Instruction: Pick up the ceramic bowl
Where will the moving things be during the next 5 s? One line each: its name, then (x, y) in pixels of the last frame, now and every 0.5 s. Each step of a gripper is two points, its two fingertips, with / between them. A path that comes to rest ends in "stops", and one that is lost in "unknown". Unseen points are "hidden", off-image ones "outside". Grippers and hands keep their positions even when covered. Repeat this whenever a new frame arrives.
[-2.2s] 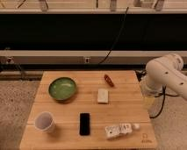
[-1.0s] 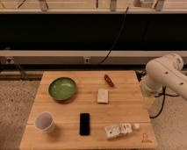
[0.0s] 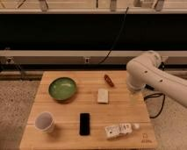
robot's right gripper: (132, 105)/(125, 85) (123, 103)/(116, 83) (115, 101)/(106, 82) (109, 99)/(98, 82) (103, 98)/(92, 82) (97, 97)/(85, 81) (94, 94)/(80, 79) (91, 92)/(77, 78) (89, 90)/(74, 77) (88, 90)/(72, 79) (86, 92)/(70, 81)

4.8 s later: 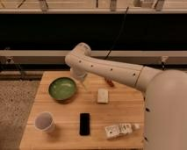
robot's right gripper: (87, 90)/(71, 79) (85, 93)/(70, 83) (85, 95)/(70, 86) (83, 97)/(69, 88) (83, 97)/(68, 89) (83, 97)/(69, 89) (83, 98)/(69, 90) (84, 99)/(69, 91) (82, 99)/(71, 93) (78, 97)/(75, 94) (77, 96)/(76, 95)

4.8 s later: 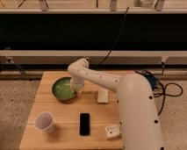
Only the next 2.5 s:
green ceramic bowl: (66, 89) (66, 89) (66, 86) (67, 84) (68, 82) (68, 80)
robot's right gripper: (77, 96)/(76, 95) (77, 96)/(76, 95) (78, 92)/(77, 92) (79, 88)/(78, 88) (80, 85)/(78, 84) (80, 83)/(79, 83)

